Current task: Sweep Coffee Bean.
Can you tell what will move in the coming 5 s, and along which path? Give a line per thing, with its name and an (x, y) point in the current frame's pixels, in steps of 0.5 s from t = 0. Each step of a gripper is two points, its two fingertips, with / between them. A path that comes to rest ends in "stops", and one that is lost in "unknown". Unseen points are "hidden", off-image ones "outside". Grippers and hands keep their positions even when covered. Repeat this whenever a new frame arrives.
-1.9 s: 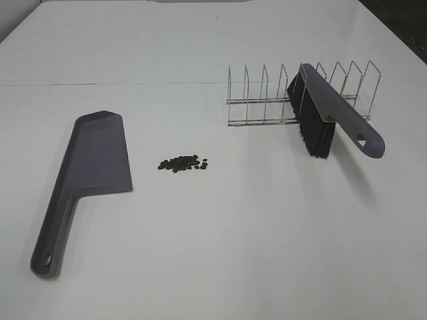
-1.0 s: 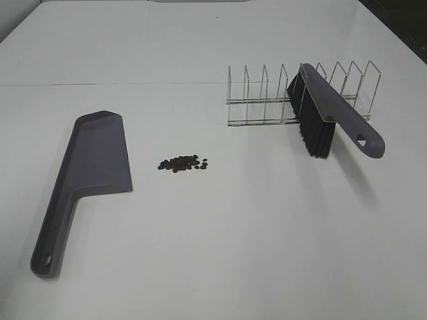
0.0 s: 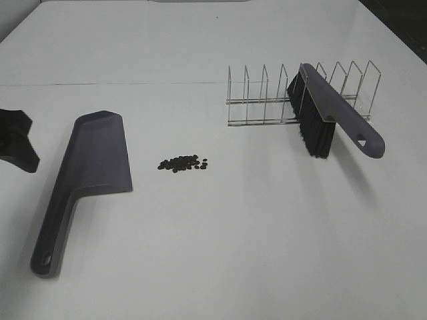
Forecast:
gray dustpan: (85, 179) (85, 179) (85, 179) (85, 179) (84, 179) (82, 177) (79, 175) stops
left gripper: (0, 177)/(33, 172) (16, 191)/(55, 185) (31, 204)/(77, 198) (42, 214)/(87, 209) (45, 217)/(72, 216) (36, 214)/(62, 215) (27, 211)/(51, 214) (18, 209)/(42, 213) (20, 209)/(43, 214) stops
right gripper: outside outside outside outside outside outside outside outside outside (377, 47)/(424, 45) (351, 53)/(396, 51)

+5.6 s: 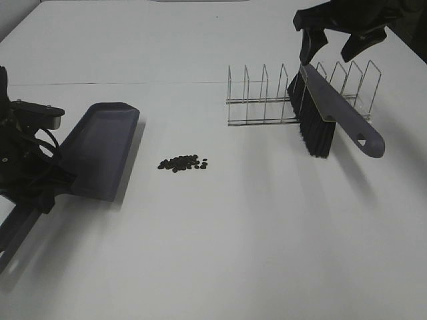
gray dustpan: (79, 173) (80, 173) (81, 172) (80, 172) (77, 172) (74, 174) (72, 174) (70, 174) (99, 178) (106, 184) (107, 186)
gray brush with black bristles: (328, 113) (328, 113) (328, 114) (335, 113) (352, 95) (371, 43) (352, 73) (323, 125) (292, 138) (254, 149) (208, 163)
left gripper: (23, 209)/(47, 213) (23, 209)/(47, 213) (25, 208)/(50, 213) (23, 208)/(48, 212) (19, 207)/(44, 212) (13, 207)/(37, 212) (9, 205)/(33, 210) (6, 202)/(29, 208) (39, 198)/(59, 207) (44, 206)/(64, 215) (45, 209)/(64, 218)
right gripper: (304, 65)/(346, 61) (299, 91)/(336, 88) (309, 110)/(336, 107) (317, 114)/(338, 110) (330, 98)/(354, 94) (349, 47)/(376, 43) (326, 75)/(354, 70) (293, 125)/(321, 118) (266, 144)/(289, 136) (233, 155)/(252, 147) (188, 165)/(209, 157)

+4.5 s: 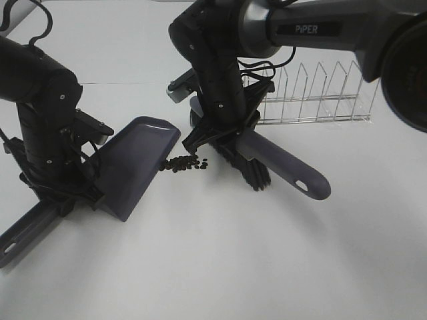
gray dustpan: (107, 185) (107, 186) (107, 187) (107, 187) (107, 187) (107, 188) (101, 182) (83, 160) (81, 159) stops
gray brush with black bristles: (252, 150) (205, 164) (159, 178) (148, 175) (143, 147) (171, 98) (220, 49) (306, 37) (344, 107) (351, 146) (321, 134)
dark coffee beans: (183, 163) hidden hidden hidden hidden (106, 186) (98, 180) (80, 159) (77, 158) stops
left gripper: (45, 207)/(64, 216) (45, 209)/(64, 219) (46, 211)/(65, 221) (47, 213)/(66, 223) (49, 213)/(68, 223) (50, 214)/(70, 224) (46, 210)/(67, 219) (35, 197)/(60, 200) stops
right gripper: (231, 156)/(250, 147) (185, 165)/(206, 158) (139, 175)/(162, 168) (129, 172)/(153, 165) (120, 150)/(145, 142) (152, 106)/(175, 97) (171, 63)/(196, 54) outside outside (327, 149)/(354, 143) (302, 135)/(326, 131)

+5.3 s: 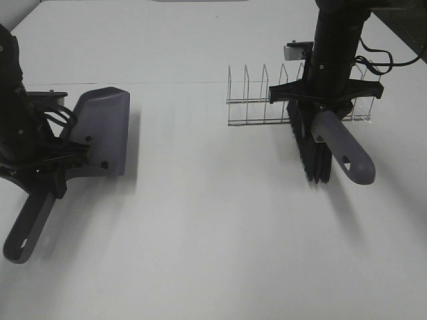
gray dustpan: (79, 157) (79, 157) (79, 157) (79, 158) (79, 159) (78, 160) (79, 160) (82, 157) (86, 161) (91, 169) (92, 171)
gray brush with black bristles: (324, 135) (314, 130) (307, 116) (304, 103) stops
dark coffee beans: (75, 157) (75, 157) (75, 157) (75, 158) (75, 159) (74, 160) (74, 160) (77, 157) (81, 161) (86, 170) (86, 172)
left gripper: (35, 196)/(60, 198) (35, 196)/(60, 198) (35, 196)/(60, 198) (35, 196)/(60, 198) (34, 197)/(60, 199) (33, 198)/(59, 200) (33, 198)/(59, 200) (37, 195)/(63, 197) (40, 196)/(70, 198) (43, 202)/(81, 202) (32, 199)/(81, 200)
right gripper: (306, 135)/(330, 132) (296, 131)/(322, 128) (291, 118)/(314, 115) (289, 102)/(312, 100) (287, 79)/(325, 77) (285, 56)/(338, 55) (295, 37)/(360, 36) (329, 72)/(403, 71) (350, 97)/(425, 95) (359, 112)/(426, 110) (362, 115)/(426, 114)

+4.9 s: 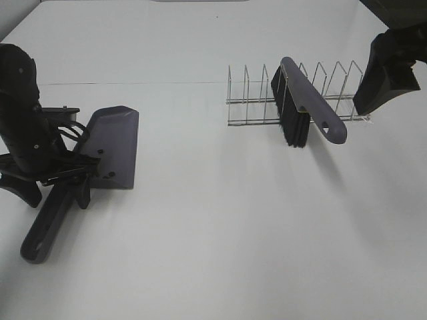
left gripper: (35, 207)/(84, 208) (9, 152)/(58, 150) (0, 133)/(18, 130) outside outside outside outside outside outside outside outside
right gripper: (360, 115)/(426, 113) (371, 119)/(426, 118) (406, 125)/(426, 124) outside outside outside outside outside outside outside outside

